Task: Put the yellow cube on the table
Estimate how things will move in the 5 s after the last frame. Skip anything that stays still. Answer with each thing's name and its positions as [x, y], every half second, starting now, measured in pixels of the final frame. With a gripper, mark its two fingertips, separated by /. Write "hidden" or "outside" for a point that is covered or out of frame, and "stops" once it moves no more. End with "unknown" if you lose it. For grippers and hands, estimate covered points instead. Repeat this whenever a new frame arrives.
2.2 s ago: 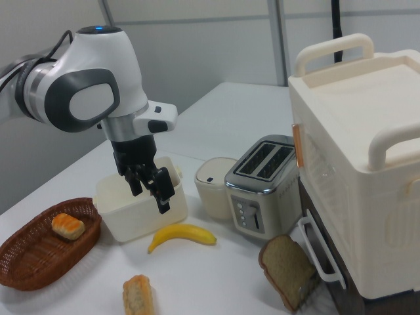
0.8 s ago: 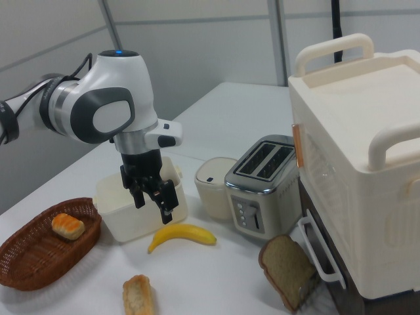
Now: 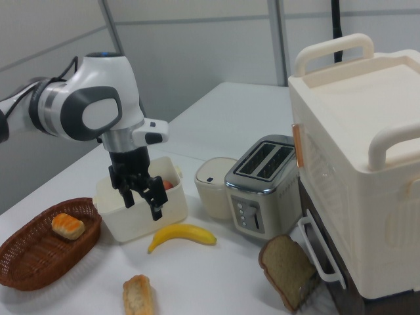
gripper: [157, 219]/[131, 207] [199, 241]/[173, 225] [276, 314]/[239, 292] outside outside outside outside outside outside outside outside

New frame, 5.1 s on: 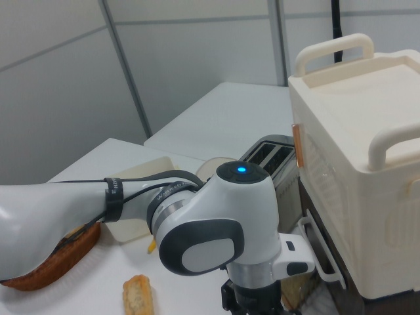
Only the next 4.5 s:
gripper: outside outside outside outside outside outside outside outside [201, 272]/[184, 264] [207, 268]/[181, 256]

